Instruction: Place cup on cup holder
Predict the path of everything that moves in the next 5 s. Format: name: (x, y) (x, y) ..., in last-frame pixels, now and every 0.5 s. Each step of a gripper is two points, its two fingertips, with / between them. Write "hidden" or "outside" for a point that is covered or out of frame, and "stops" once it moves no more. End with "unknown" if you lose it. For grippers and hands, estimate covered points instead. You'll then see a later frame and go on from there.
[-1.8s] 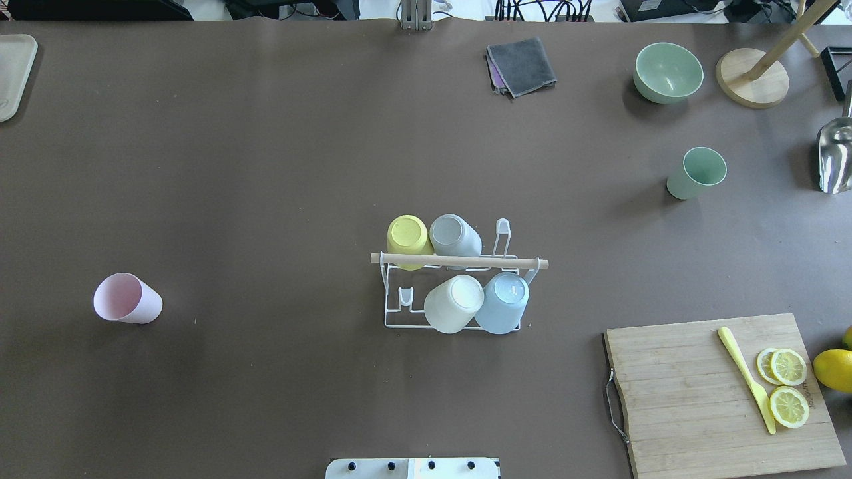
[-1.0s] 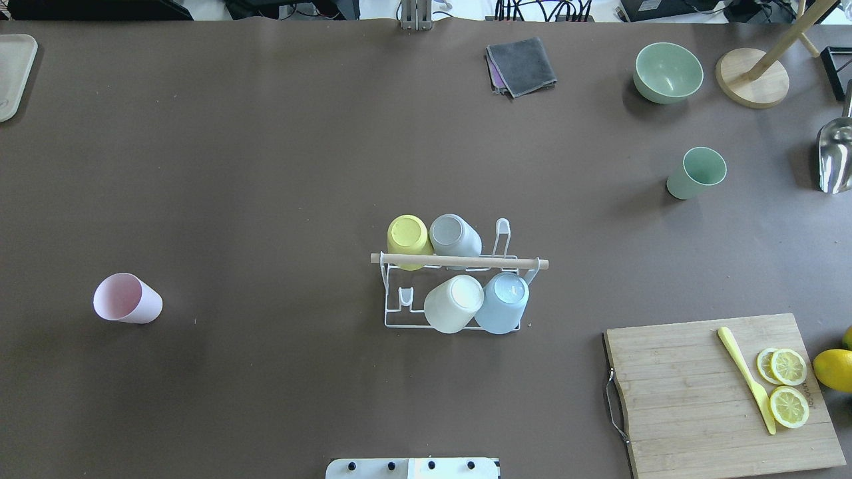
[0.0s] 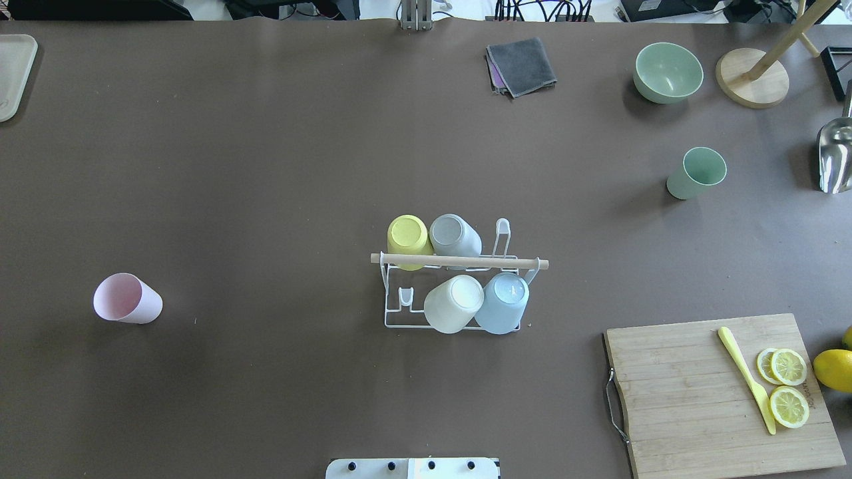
robot's left gripper: outside outside outside outside outside/(38, 210) (63, 212)/(90, 260) (112, 237)/(128, 289) (141, 251)/(149, 302) (150, 270)/(154, 320) (142, 277)/(145, 327) (131, 276)/(134, 326)
robot's right gripper: outside outside (836, 171)/outside (762, 172)/(810, 154) (708, 163)/(750, 144) (668, 151)/(705, 128) (669, 161)/(700, 132) (668, 162)/(694, 131) (674, 173)/(697, 140) (676, 178)/(696, 143) (678, 184)/(695, 150)

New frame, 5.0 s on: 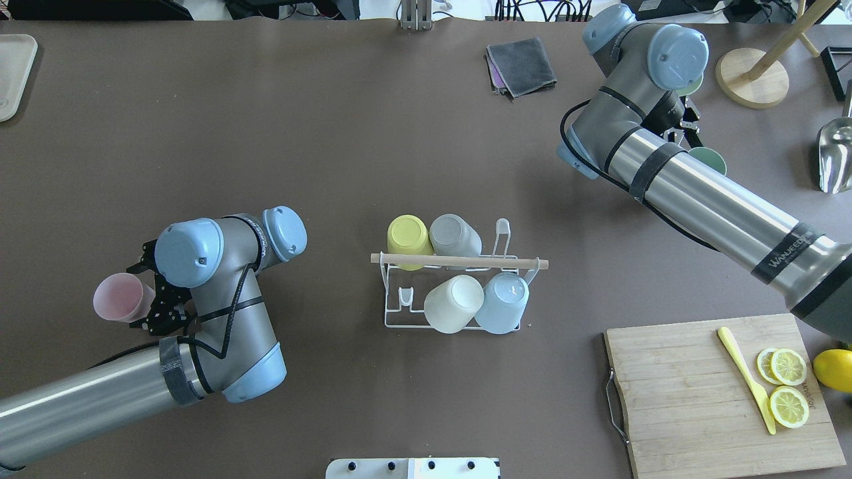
pink cup: (128, 298) (125, 298) (120, 298) (115, 298) (110, 297) (101, 285) (89, 265) hidden hidden (90, 130) (107, 119)
mint green cup: (696, 173) (696, 173) (697, 173) (697, 173) (698, 173) (698, 174) (696, 169) (675, 144) (632, 126) (588, 108) (578, 97)
robot's left gripper: (130, 276)/(133, 326) (121, 277)/(123, 327) (117, 276)/(119, 325) (108, 279)/(109, 329) (106, 282)/(107, 328) (100, 283)/(101, 321) (80, 238)/(78, 276) (68, 180)/(68, 220) (67, 134)/(70, 176) (73, 114)/(78, 158) (94, 100)/(101, 144)
robot's right gripper: (679, 185)/(695, 150) (685, 189)/(698, 154) (687, 193)/(696, 158) (688, 197)/(695, 162) (685, 200)/(690, 166) (687, 200)/(690, 170) (689, 193)/(690, 168) (663, 168)/(665, 139) (606, 155)/(615, 125) (569, 121)/(586, 95) (555, 105)/(573, 81)

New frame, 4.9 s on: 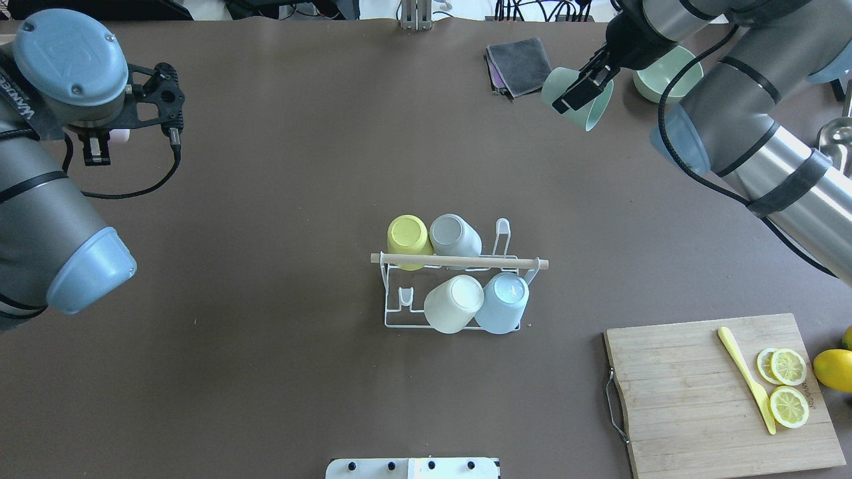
pink cup: (104, 121) (122, 111) (139, 115) (147, 118) (149, 118) (157, 113) (170, 110) (191, 113) (218, 134) (248, 164) (272, 183)
mint green cup: (578, 97) (581, 95) (558, 101) (527, 130) (506, 173) (504, 192) (500, 201) (495, 208) (495, 214) (499, 216) (504, 215)
robot's left gripper: (89, 102)/(95, 147) (106, 94)/(117, 138) (135, 97)/(150, 139) (141, 102)/(157, 144) (145, 100)/(160, 142) (150, 95)/(166, 138) (169, 92)/(186, 134) (183, 90)/(201, 134) (227, 122)/(245, 165) (251, 139)/(269, 183) (286, 163)/(303, 208)
robot's right gripper: (556, 107)/(574, 82) (561, 101)/(581, 79) (555, 96)/(574, 73) (499, 144)/(514, 113) (493, 185)/(500, 145) (489, 212)/(494, 171) (485, 215)/(491, 174) (480, 222)/(486, 182) (479, 231)/(485, 191) (483, 234)/(488, 194) (490, 232)/(494, 191)

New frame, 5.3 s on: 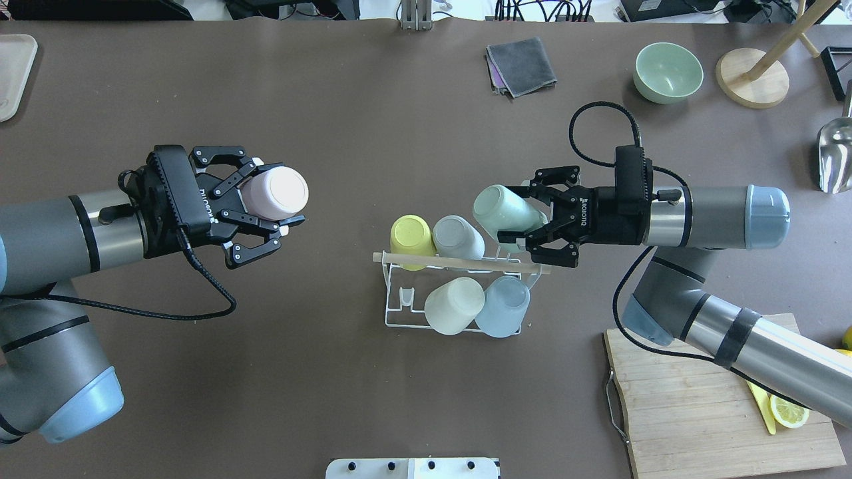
pink cup: (273, 194) (279, 215) (300, 252) (346, 268) (399, 281) (410, 281) (414, 283) (414, 284) (409, 294) (406, 301) (405, 302)
mint green cup: (509, 216) (503, 234) stops
robot's left gripper: (286, 170)/(304, 216) (292, 187)/(307, 234) (320, 220)/(332, 271) (392, 254)/(402, 306) (422, 256)/(433, 305) (427, 257)/(438, 303) (430, 261)/(441, 306) (429, 261)/(441, 307) (424, 256)/(438, 314) (420, 251)/(435, 312) (388, 218)/(407, 279)
robot's right gripper: (493, 232)/(498, 192) (503, 240)/(509, 186) (520, 233)/(524, 179) (581, 204)/(585, 158) (636, 173)/(653, 140) (701, 180)/(731, 159) (789, 190)/(834, 182) outside outside outside outside

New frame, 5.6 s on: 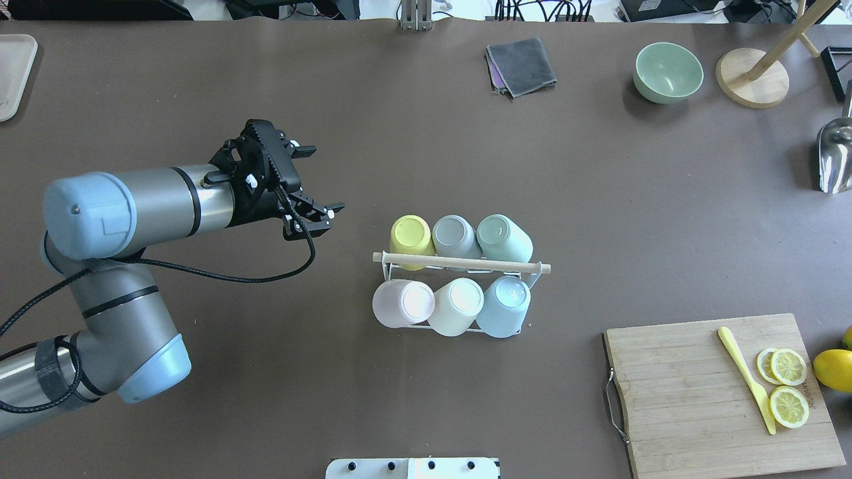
robot's left gripper: (311, 151)/(337, 202) (238, 131)/(267, 177) (197, 142)/(227, 186) (153, 136)/(194, 171) (68, 120)/(120, 141) outside outside outside stops

